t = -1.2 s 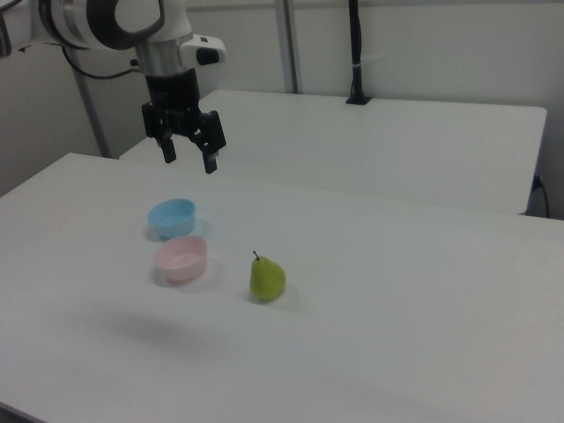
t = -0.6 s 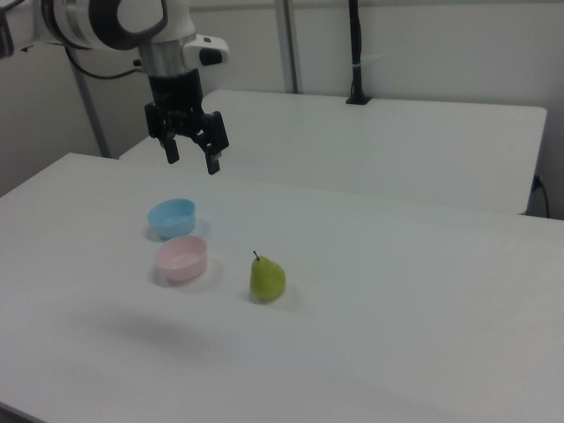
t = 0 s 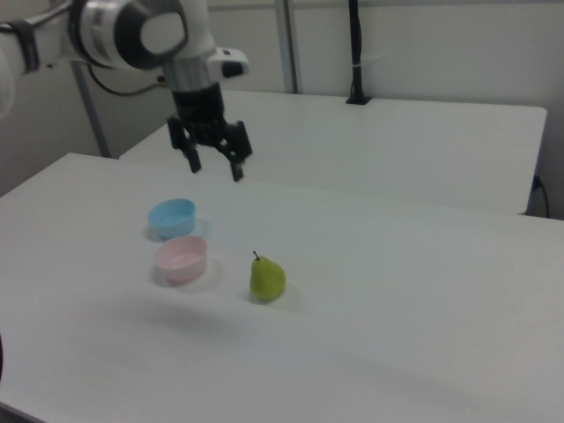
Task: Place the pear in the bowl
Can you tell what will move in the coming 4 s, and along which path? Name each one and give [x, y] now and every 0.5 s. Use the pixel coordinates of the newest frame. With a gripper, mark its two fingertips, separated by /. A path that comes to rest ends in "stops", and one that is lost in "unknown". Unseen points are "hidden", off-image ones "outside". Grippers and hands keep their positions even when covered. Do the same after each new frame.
green pear: [267, 278] [267, 278] [267, 278] [267, 278] [247, 257] [226, 234] [205, 212] [187, 231] [175, 249]
gripper: [239, 179]/[200, 172] [273, 233]/[234, 228] [283, 263]/[244, 260] [285, 277]/[247, 276] [278, 280]/[252, 280] [277, 253]/[251, 253] [223, 215]/[198, 213] [178, 232]/[155, 231] [185, 249]/[157, 248]

